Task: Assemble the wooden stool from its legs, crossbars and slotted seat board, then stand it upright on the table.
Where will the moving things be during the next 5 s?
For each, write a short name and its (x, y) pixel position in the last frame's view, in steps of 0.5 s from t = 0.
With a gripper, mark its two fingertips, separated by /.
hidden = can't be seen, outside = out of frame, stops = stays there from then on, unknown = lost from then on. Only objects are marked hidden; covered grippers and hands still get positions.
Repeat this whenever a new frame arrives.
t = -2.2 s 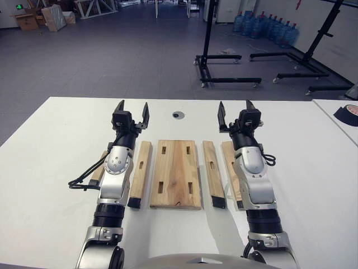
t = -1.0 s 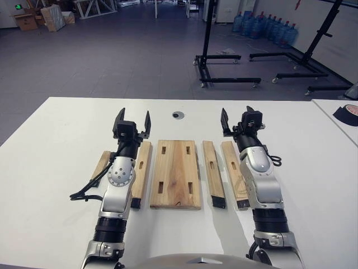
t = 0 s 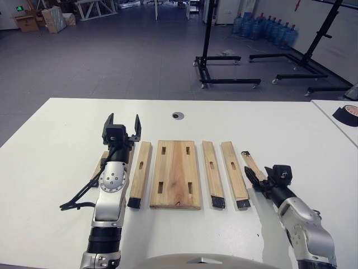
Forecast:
short wooden crossbar: (255, 168) (253, 169) (241, 139) (175, 124) (175, 139) (178, 139) (157, 133) (118, 134) (113, 142) (114, 149) (109, 154)
left gripper: (113, 113)/(137, 114) (112, 113)/(136, 114) (128, 118)/(144, 114) (167, 116)/(172, 114) (171, 123)/(176, 121) (172, 126)/(177, 124) (154, 122)/(158, 120) (118, 123)/(122, 122) (113, 131)/(118, 130) (113, 138)/(118, 137) (108, 144)/(113, 143)
right gripper: (245, 166)/(265, 166) (252, 175)/(262, 174) (241, 148)/(250, 146) (180, 136)/(188, 128) (182, 149)/(187, 139) (185, 149)/(189, 139) (192, 145)/(201, 131) (215, 125)/(232, 121) (221, 122)/(239, 120) (218, 122)/(236, 119) (216, 123)/(235, 118)

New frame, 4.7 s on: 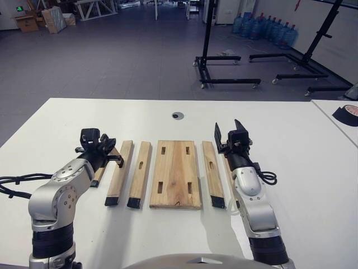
short wooden crossbar: (112, 151) (107, 156) (106, 156) (106, 156) (106, 156) (107, 156) (106, 155) (107, 155) (107, 155) (110, 130) (112, 104)
slotted wooden leg: (120, 173) (114, 177) (112, 177) (112, 176) (113, 175) (113, 175) (113, 175) (113, 175) (114, 175) (131, 148) (148, 120)
left gripper: (111, 140)/(116, 139) (106, 146)/(111, 146) (101, 141)/(114, 157) (84, 98)/(97, 105) (87, 92)/(98, 93) (101, 101)/(110, 101) (102, 105)/(113, 106) (103, 143)/(117, 143) (104, 182)/(120, 180) (120, 158)/(133, 160) (136, 135)/(145, 140)
right gripper: (216, 122)/(235, 119) (216, 123)/(235, 118) (214, 124)/(232, 118) (214, 123)/(232, 118) (215, 122)/(234, 117) (218, 122)/(237, 117) (220, 123)/(239, 118) (219, 124)/(238, 118) (218, 124)/(237, 119) (208, 118)/(220, 115) (199, 112)/(204, 111)

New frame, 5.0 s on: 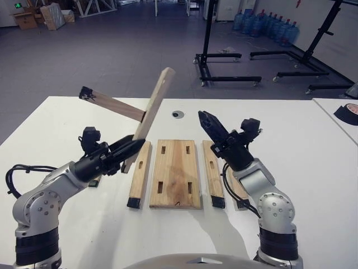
short wooden crossbar: (112, 104) (123, 124) (133, 143) (148, 134) (174, 112) (177, 121) (174, 128) (174, 133) (175, 137) (173, 141) (163, 144)
slotted wooden leg: (148, 120) (157, 142) (165, 164) (180, 153) (199, 122) (202, 127) (200, 133) (200, 136) (201, 140) (200, 143) (190, 146)
slotted wooden seat board: (176, 174) (176, 174) (176, 174) (176, 174) (176, 174) (176, 174) (176, 174) (173, 180) (171, 186) (167, 193) (158, 197)
left gripper: (136, 135)/(145, 140) (144, 155)/(151, 164) (151, 174)/(156, 187) (155, 175)/(159, 191) (151, 173)/(156, 189) (154, 180)/(164, 201) (168, 185)/(184, 213) (168, 185)/(185, 213) (164, 184)/(181, 212) (161, 182)/(178, 210) (159, 180)/(175, 206)
right gripper: (199, 112)/(204, 111) (186, 124)/(189, 122) (174, 137)/(174, 133) (185, 127)/(183, 124) (192, 113)/(197, 104) (193, 126)/(198, 113) (190, 133)/(193, 119) (191, 135)/(194, 122) (193, 136)/(195, 125) (192, 139)/(193, 128) (186, 150)/(187, 136)

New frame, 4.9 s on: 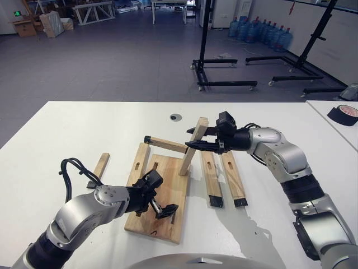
short wooden crossbar: (166, 145) (152, 141) (152, 143) (152, 145) (152, 145) (153, 145) (160, 141) (165, 135) stops
slotted wooden leg: (194, 146) (178, 143) (178, 145) (178, 147) (179, 147) (179, 147) (186, 140) (191, 131) (191, 128) stops
slotted wooden leg: (136, 175) (126, 173) stops
slotted wooden seat board: (161, 197) (148, 195) (147, 197) (146, 199) (147, 199) (147, 200) (161, 194) (173, 186) (175, 183) stops
slotted wooden leg: (235, 175) (235, 175) (235, 175) (235, 175) (235, 175) (235, 175) (236, 176) (235, 174) (248, 132) (232, 114) (171, 157)
left gripper: (161, 180)/(178, 206) (148, 178)/(163, 203) (152, 180)/(169, 203) (151, 182)/(168, 204) (129, 186)/(143, 210) (111, 206)/(123, 236) (130, 211)/(144, 241) (149, 198)/(167, 221) (143, 177)/(159, 194) (141, 155)/(152, 168) (153, 147)/(159, 159)
right gripper: (185, 143)/(186, 131) (187, 174)/(192, 156) (170, 151)/(177, 131) (164, 132)/(174, 112) (208, 127)/(219, 120) (235, 132)/(248, 133) (231, 146)/(247, 146) (228, 169)/(245, 168) (239, 145)/(256, 146) (228, 135)/(242, 130) (183, 186)/(190, 167)

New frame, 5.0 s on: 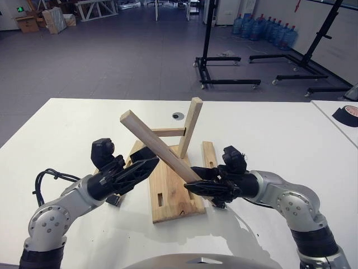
short wooden crossbar: (165, 132) (165, 132) (165, 132) (165, 132) (165, 132) (166, 132) (166, 133) (167, 133) (169, 133) (172, 134) (175, 134)
slotted wooden leg: (190, 128) (190, 128) (190, 128) (190, 128) (190, 128) (192, 128) (192, 129) (191, 129) (193, 129) (197, 130) (199, 129)
slotted wooden seat board: (174, 183) (174, 183) (174, 183) (174, 183) (174, 183) (175, 183) (175, 184) (176, 185) (177, 185) (180, 184) (183, 184)
slotted wooden leg: (171, 157) (171, 168) (165, 170) (148, 156) (131, 134) (136, 134) (138, 134) (141, 133) (144, 133) (147, 134) (151, 134)
left gripper: (153, 147)/(159, 159) (164, 146)/(164, 158) (157, 147)/(157, 156) (142, 137)/(145, 144) (131, 122)/(137, 130) (139, 121)/(144, 132) (142, 123)/(145, 134) (144, 120)/(148, 130) (148, 121)/(152, 130) (151, 123)/(157, 133) (155, 123)/(160, 133)
right gripper: (183, 186)/(190, 167) (183, 192)/(189, 176) (184, 198)/(188, 180) (184, 199)/(188, 178) (185, 198)/(188, 176) (187, 202)/(188, 178) (188, 201)/(188, 178) (189, 201)/(189, 178) (189, 201)/(189, 178) (185, 165)/(191, 143) (176, 119)/(188, 98)

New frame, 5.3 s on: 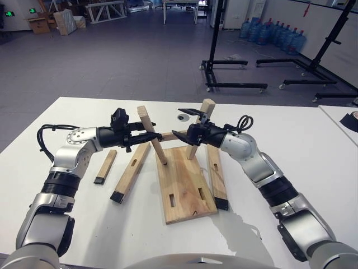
short wooden crossbar: (176, 135) (182, 141) (188, 146) (192, 149) (194, 151) (196, 152) (197, 154) (197, 153) (196, 152) (196, 149) (195, 146)
slotted wooden leg: (200, 129) (206, 137) (212, 144) (216, 147) (219, 148) (221, 147) (221, 144) (221, 142) stops
slotted wooden seat board: (184, 184) (188, 191) (192, 199) (195, 202) (198, 204) (203, 205) (208, 206) (209, 205) (208, 205) (204, 202) (200, 199)
slotted wooden leg: (217, 176) (217, 176) (217, 176) (218, 176) (220, 176) (220, 175) (220, 173) (220, 173) (220, 173) (219, 171) (218, 169)
slotted wooden leg: (152, 135) (157, 139) (162, 143) (164, 146) (166, 148) (168, 152) (170, 157) (171, 158) (170, 156) (170, 150) (169, 144)
left gripper: (156, 124)/(161, 134) (161, 127)/(165, 138) (167, 131)/(169, 142) (169, 134)/(172, 145) (171, 137)/(175, 149) (162, 133)/(169, 145) (145, 125)/(155, 135) (137, 117)/(149, 126) (136, 109)/(148, 117) (152, 90)/(164, 97) (168, 70)/(181, 77)
right gripper: (172, 131)/(178, 109) (174, 124)/(183, 101) (176, 117)/(188, 92) (177, 115)/(189, 90) (178, 114)/(189, 89) (187, 128)/(197, 104) (203, 152)/(210, 128) (197, 180)/(201, 157) (176, 211)/(177, 188) (182, 210)/(182, 187) (187, 208)/(187, 185)

